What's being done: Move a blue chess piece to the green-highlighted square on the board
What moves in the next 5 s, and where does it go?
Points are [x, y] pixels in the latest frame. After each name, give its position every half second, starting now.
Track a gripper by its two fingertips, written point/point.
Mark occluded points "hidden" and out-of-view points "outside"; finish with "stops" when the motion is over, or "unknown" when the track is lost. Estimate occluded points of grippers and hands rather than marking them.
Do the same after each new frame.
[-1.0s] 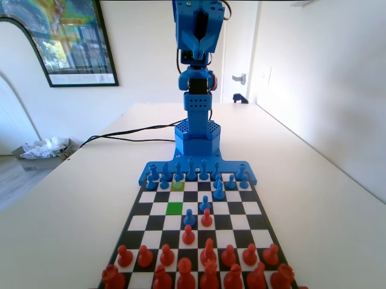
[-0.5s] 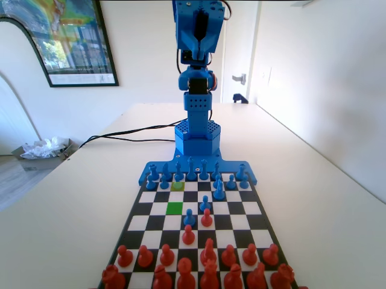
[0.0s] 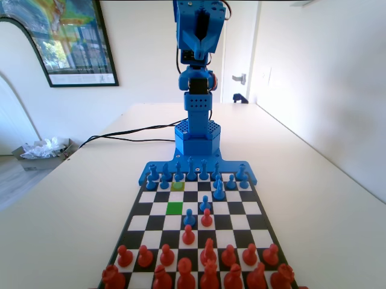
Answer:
gripper: [195, 72]/[196, 72] [201, 75]/[202, 75] [183, 110]/[183, 110] [163, 137]/[163, 137] [160, 180]/[160, 180] [170, 186]/[172, 187] [171, 187]/[176, 187] [171, 190]/[176, 190] [171, 193]/[176, 193] stops

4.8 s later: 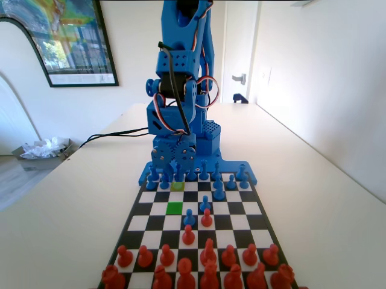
blue chess pawn: [177, 182] [176, 179] [171, 188] [172, 199] [173, 203] stops
gripper: [172, 193]/[176, 193] [172, 190]/[174, 190] [168, 197]/[169, 197] [168, 212]/[170, 212] [169, 215]/[171, 215] [167, 214]/[171, 215] [167, 216]/[175, 217] [171, 197]/[171, 197] [180, 155]/[181, 155] [196, 97]/[196, 97] [197, 87]/[197, 87]

